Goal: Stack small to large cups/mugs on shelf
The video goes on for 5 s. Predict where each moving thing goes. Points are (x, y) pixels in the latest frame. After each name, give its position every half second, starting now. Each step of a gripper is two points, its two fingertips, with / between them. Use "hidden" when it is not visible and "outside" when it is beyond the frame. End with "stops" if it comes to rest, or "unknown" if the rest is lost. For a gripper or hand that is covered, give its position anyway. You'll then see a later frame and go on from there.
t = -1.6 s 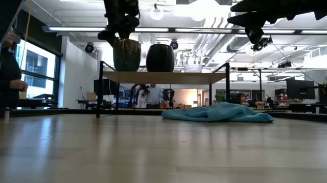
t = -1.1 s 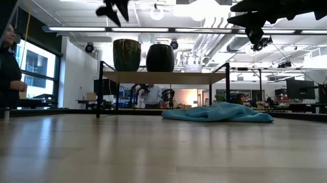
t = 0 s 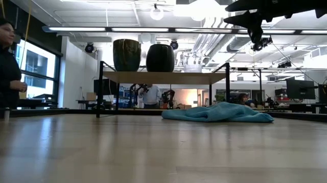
robot's left gripper: outside outside outside outside outside outside outside outside outside outside (78, 5)/outside
robot's right gripper: (225, 10)/(224, 19) (225, 8)/(224, 17) (225, 5)/(223, 14) (224, 5)/(223, 14) (222, 2)/(221, 9) (221, 3)/(220, 11) outside/(220, 6) (222, 8)/(220, 15) outside/(225, 6) outside/(236, 4) outside/(245, 6)

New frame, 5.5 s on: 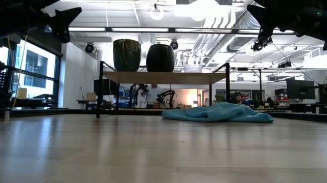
robot's left gripper: (81, 8)/outside (80, 9)/outside (80, 8)/outside (78, 4)/outside outside outside outside outside outside outside outside
robot's right gripper: outside/(248, 6) (256, 1)/(250, 9) outside outside outside outside outside outside outside outside outside/(267, 7)

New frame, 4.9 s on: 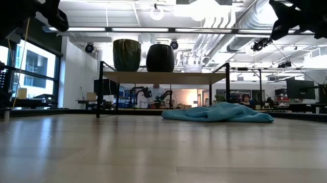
robot's left gripper: outside outside outside outside (67, 4)/outside (70, 25)/(50, 8) (83, 40)/(72, 28) (86, 46)/(78, 38) (87, 51)/(79, 43) stops
robot's right gripper: outside/(271, 1) (268, 17)/(260, 24) (262, 35)/(256, 41) (260, 41)/(255, 45) stops

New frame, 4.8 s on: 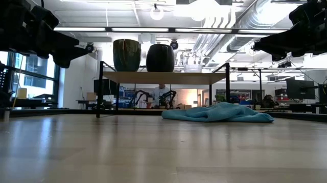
robot's left gripper: (87, 51)/(79, 42) (87, 51)/(79, 42) (80, 31)/(66, 19) (78, 30)/(63, 18) (81, 33)/(69, 22) stops

